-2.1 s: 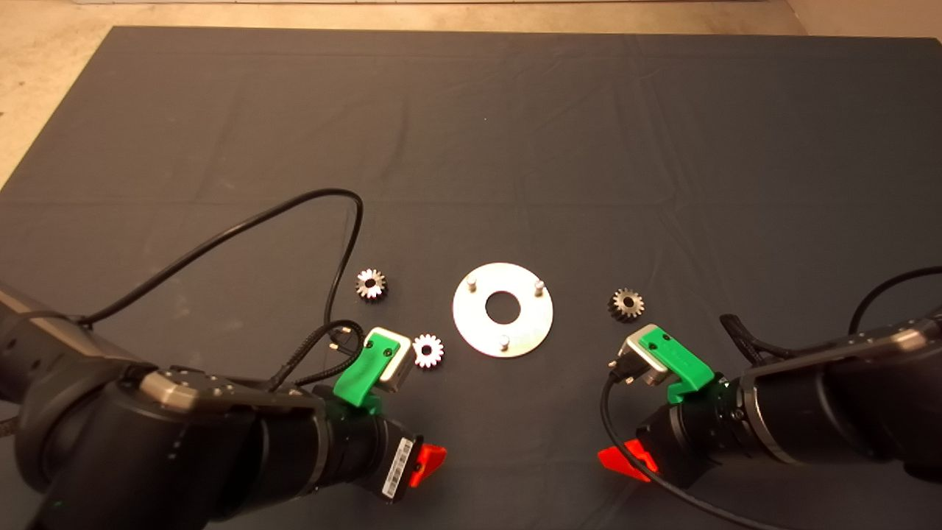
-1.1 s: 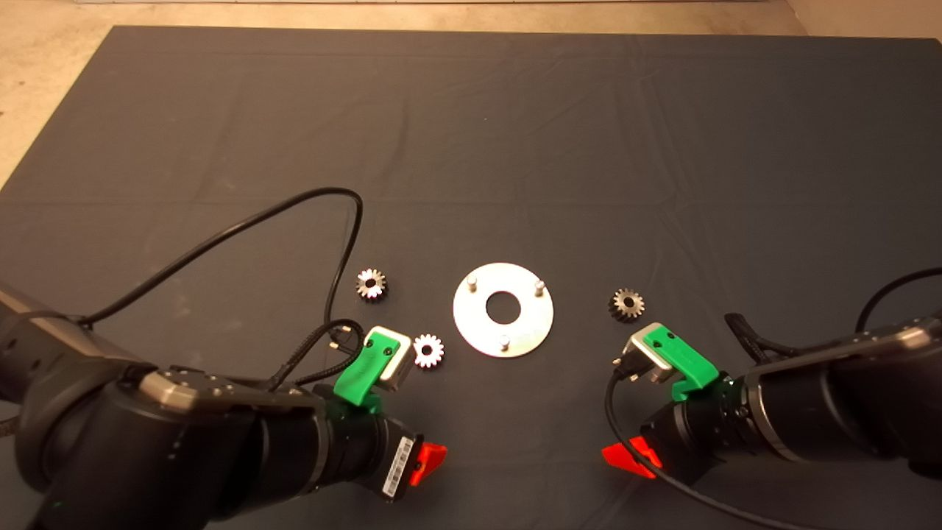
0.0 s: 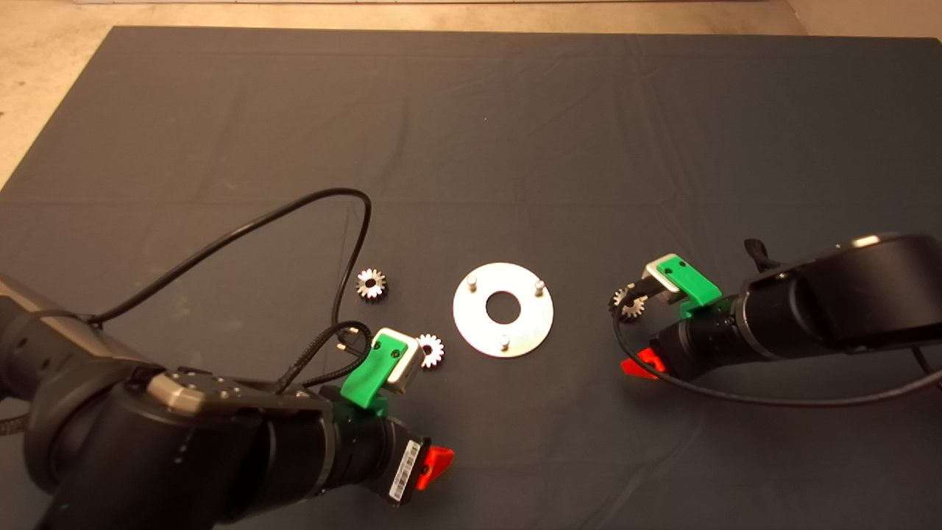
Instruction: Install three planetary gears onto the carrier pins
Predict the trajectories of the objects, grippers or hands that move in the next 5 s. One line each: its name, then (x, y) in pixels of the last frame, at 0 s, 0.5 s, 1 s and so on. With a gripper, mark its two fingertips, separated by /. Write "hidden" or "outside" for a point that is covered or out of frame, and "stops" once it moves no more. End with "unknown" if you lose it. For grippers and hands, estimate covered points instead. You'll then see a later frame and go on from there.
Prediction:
robot's right gripper: (629, 364)/(684, 336) (626, 333)/(682, 309) (628, 310)/(685, 292) (613, 309)/(668, 291) (609, 310)/(663, 292) (604, 306)/(654, 289) (596, 313)/(642, 298) (601, 310)/(644, 296) (604, 312)/(645, 299) (608, 314)/(642, 304) (614, 309)/(641, 301)

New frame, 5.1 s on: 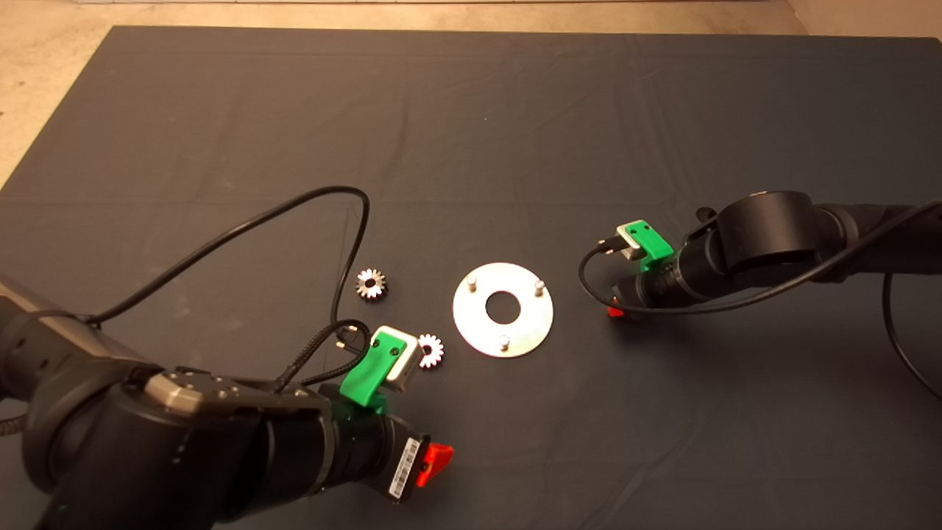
robot's right gripper: (614, 309)/(639, 301) (616, 309)/(638, 302) (611, 313)/(631, 305) (579, 288)/(598, 279) (520, 292)/(539, 280) (529, 284)/(547, 272) stops

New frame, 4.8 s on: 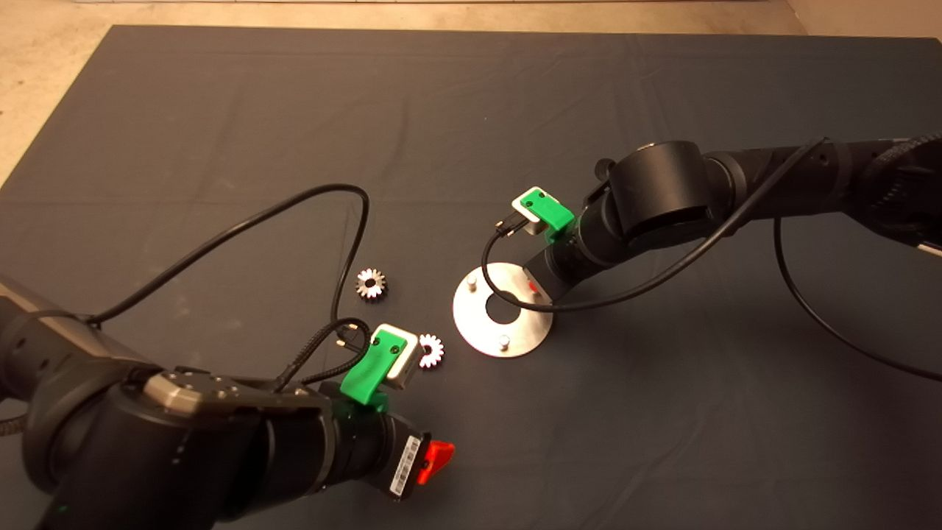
robot's right gripper: (535, 283)/(552, 270) (531, 285)/(548, 272) (529, 283)/(546, 271) (532, 286)/(549, 273) (535, 289)/(553, 276) (535, 291)/(553, 278) (538, 300)/(555, 287) (538, 300)/(555, 287) (537, 301)/(556, 287) (534, 303)/(559, 285) (529, 308)/(563, 282)

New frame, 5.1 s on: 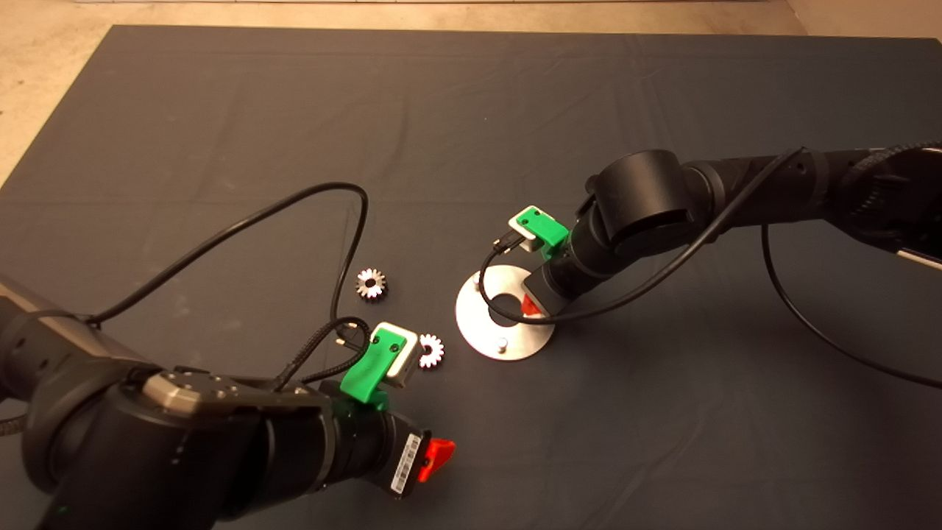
robot's left gripper: (381, 415)/(443, 444) (378, 414)/(440, 443) (367, 408)/(426, 441) (336, 377)/(391, 415) (346, 350)/(402, 383) (349, 342)/(403, 370) (378, 348)/(430, 375) (393, 355)/(445, 383) (394, 353)/(445, 381) (403, 349)/(453, 377) (401, 341)/(448, 367)
robot's right gripper: (528, 310)/(564, 283) (561, 270)/(600, 247) (647, 381)/(685, 348) (668, 377)/(708, 345) stops

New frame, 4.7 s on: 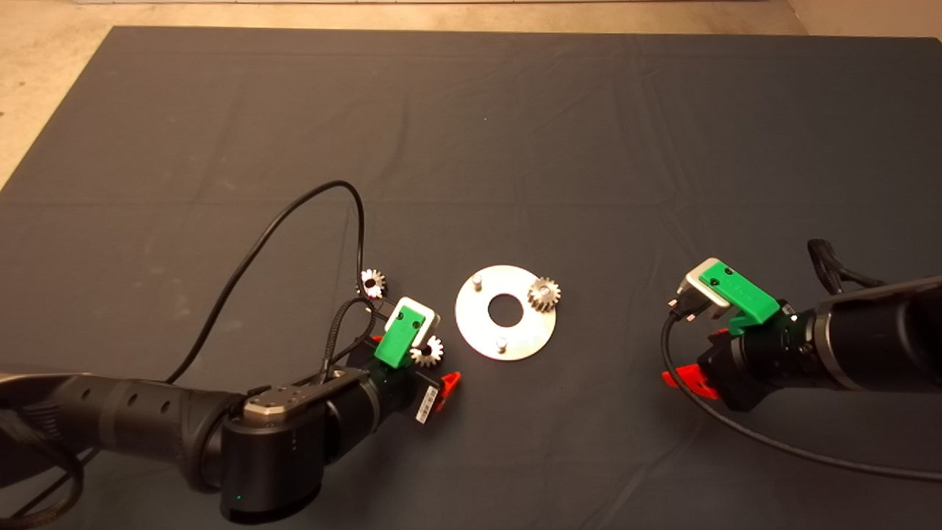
robot's left gripper: (402, 346)/(452, 373) (401, 339)/(448, 365) (407, 339)/(448, 362) (408, 343)/(449, 366) (409, 344)/(448, 365) (412, 355)/(447, 375) (413, 352)/(445, 369) (418, 348)/(444, 362) stops

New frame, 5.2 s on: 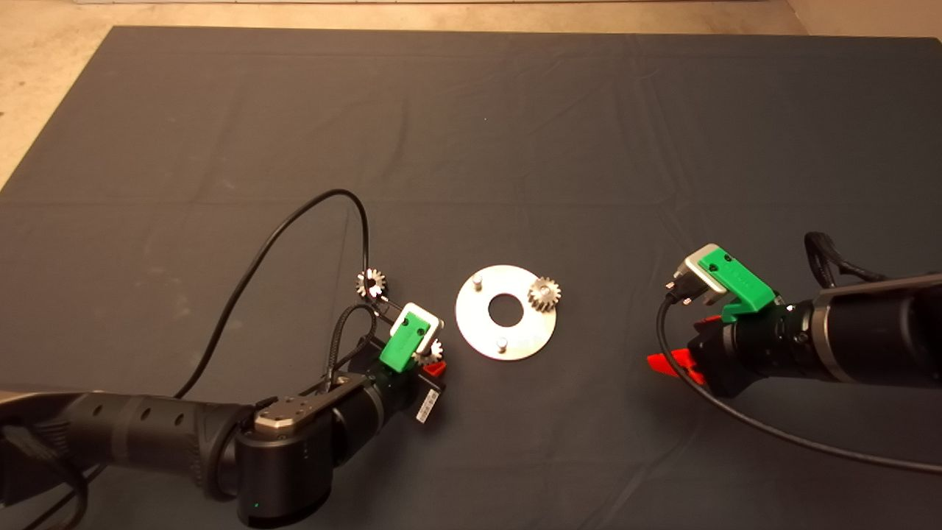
small metal gear: (427, 350) (444, 344) (461, 354) (486, 360) (488, 346) (494, 341) (504, 343) stops
robot's left gripper: (419, 349)/(436, 359) (434, 338)/(448, 350) (449, 346)/(464, 360) (476, 353)/(491, 368) (477, 343)/(492, 356) (481, 337)/(496, 348) (494, 339)/(509, 351) stops

